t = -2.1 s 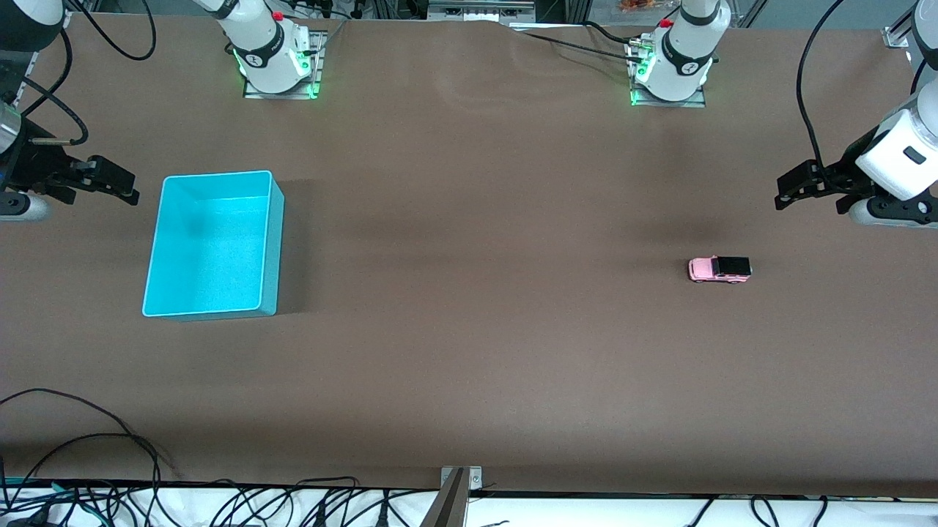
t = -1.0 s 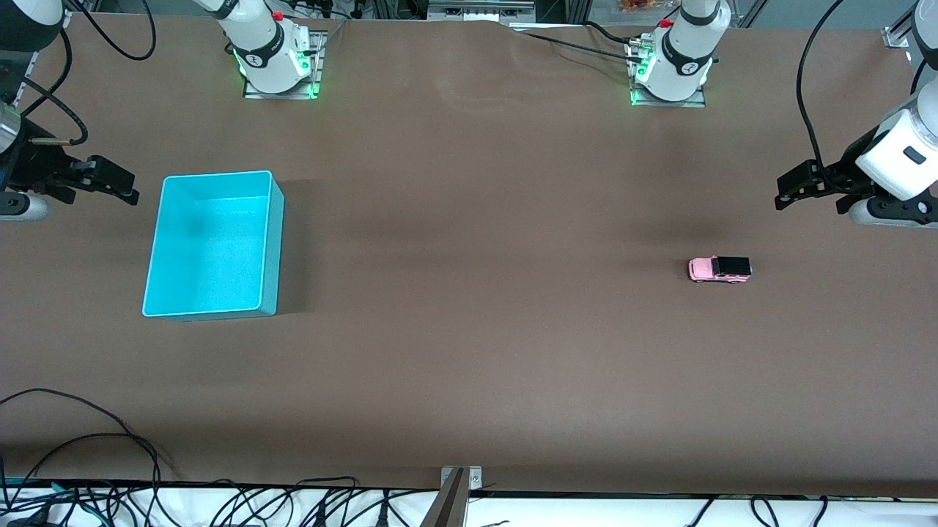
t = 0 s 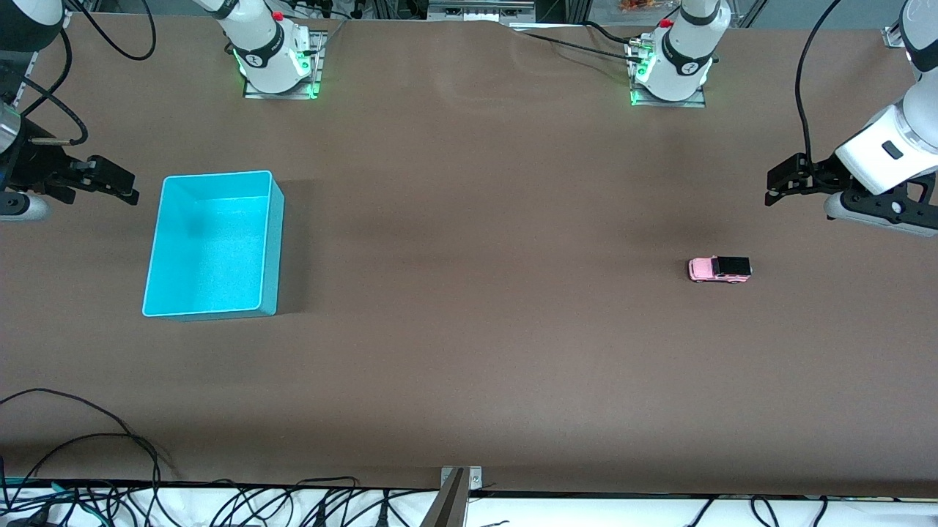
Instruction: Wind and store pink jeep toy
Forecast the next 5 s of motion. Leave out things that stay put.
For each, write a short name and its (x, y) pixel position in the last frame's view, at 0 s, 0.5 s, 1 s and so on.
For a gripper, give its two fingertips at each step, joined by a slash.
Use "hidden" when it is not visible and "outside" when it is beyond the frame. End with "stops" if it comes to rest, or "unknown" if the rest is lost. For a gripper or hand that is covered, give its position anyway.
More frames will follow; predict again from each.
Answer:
pink toy jeep: (720, 269) (720, 269) (720, 269) (720, 269) (720, 269) (720, 269) (720, 269) (719, 268) (719, 265) (723, 266) (777, 270)
robot's left gripper: (770, 200)/(826, 212) (776, 203)/(828, 232) (782, 207)/(815, 251) (773, 238)/(785, 284) (751, 255)/(754, 296) (733, 252)/(732, 290) (730, 247)/(729, 284) (726, 250)/(726, 280) (723, 257)/(723, 276) (727, 257)/(727, 276) (785, 261)/(786, 281)

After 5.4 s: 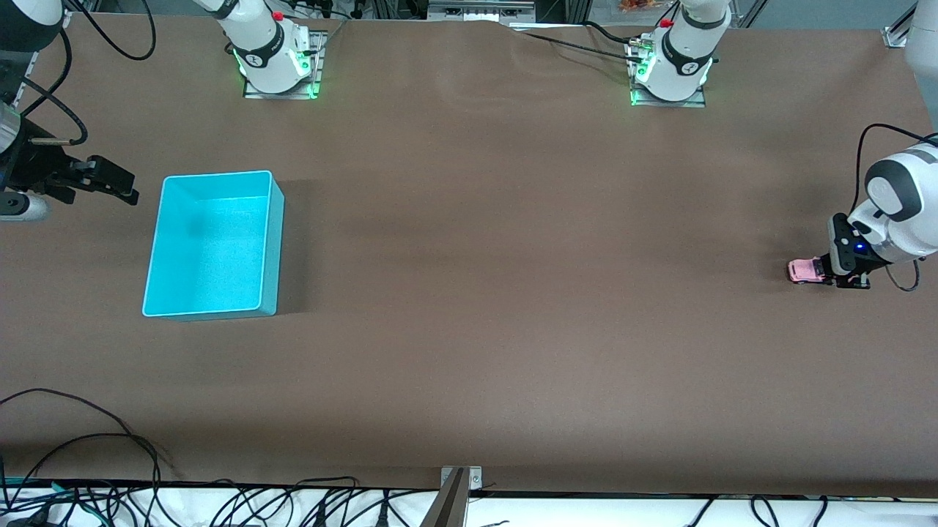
pink toy jeep: (818, 271) (838, 269) (841, 268) (806, 268) (770, 268) (705, 268) (575, 268) (438, 266) (392, 265) (346, 264) (308, 263)
robot's left gripper: (826, 261)/(828, 280) (845, 258)/(849, 277) (848, 258)/(851, 277) (847, 249)/(852, 278) (875, 246)/(881, 284) (889, 247)/(900, 290) (865, 249)/(881, 296) (824, 225)/(844, 273) (805, 214)/(828, 261) (797, 206)/(824, 252) (780, 215)/(831, 246)
robot's right gripper: (75, 198)/(133, 199) (75, 198)/(133, 199) (75, 198)/(133, 199) (75, 198)/(133, 199) (75, 198)/(133, 199) (75, 198)/(133, 199) (75, 198)/(133, 199) (75, 198)/(133, 199) (75, 198)/(133, 199) (74, 197)/(132, 199) (91, 189)/(147, 181)

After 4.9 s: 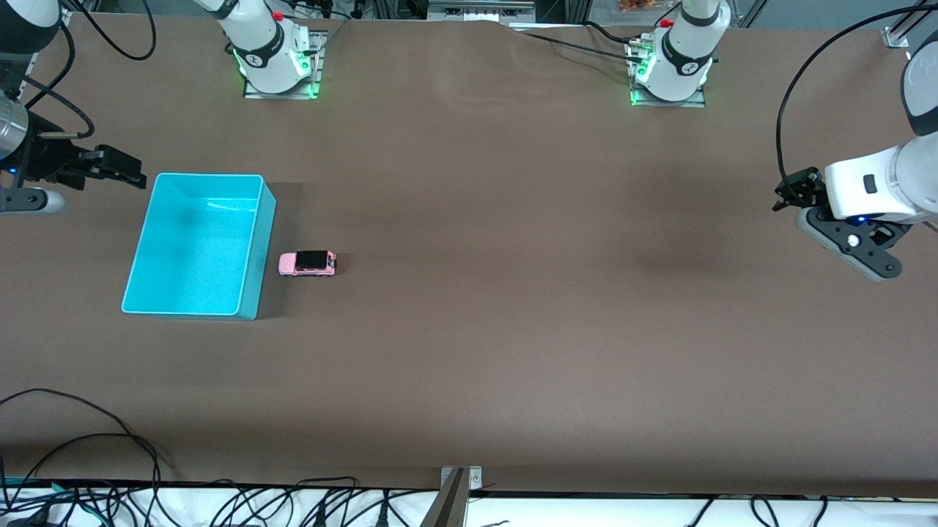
pink toy jeep: (308, 263) (308, 263) (308, 263) (308, 263) (308, 263) (310, 264) (283, 252) (210, 220) (188, 220) (215, 218) (220, 215)
robot's left gripper: (780, 207)/(827, 241) (767, 208)/(820, 225) (764, 202)/(817, 212) (783, 199)/(838, 207) (799, 198)/(857, 206) stops
robot's right gripper: (86, 184)/(142, 183) (143, 231)/(185, 197) (247, 270)/(261, 226) (289, 285)/(293, 245) (302, 280)/(304, 244) (310, 273)/(310, 253) (290, 267)/(290, 245) (201, 232)/(201, 206) (184, 231)/(182, 208) (212, 227)/(212, 207) (217, 223)/(216, 203)

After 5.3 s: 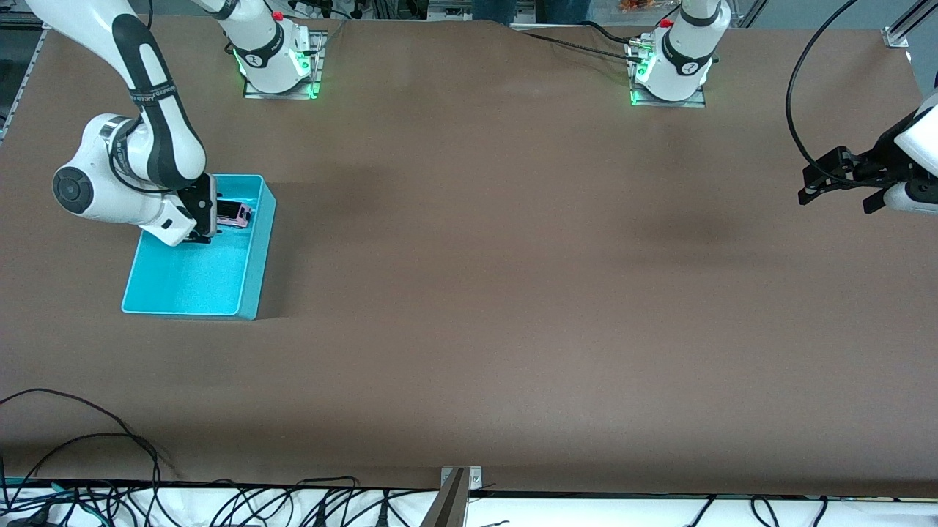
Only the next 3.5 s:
robot's right gripper: (217, 230)/(217, 197) (195, 252)/(196, 211) (139, 260)/(166, 218) (102, 241)/(153, 221) (72, 227)/(131, 226) (61, 183)/(122, 184) (79, 168)/(140, 165) (91, 173)/(152, 169)

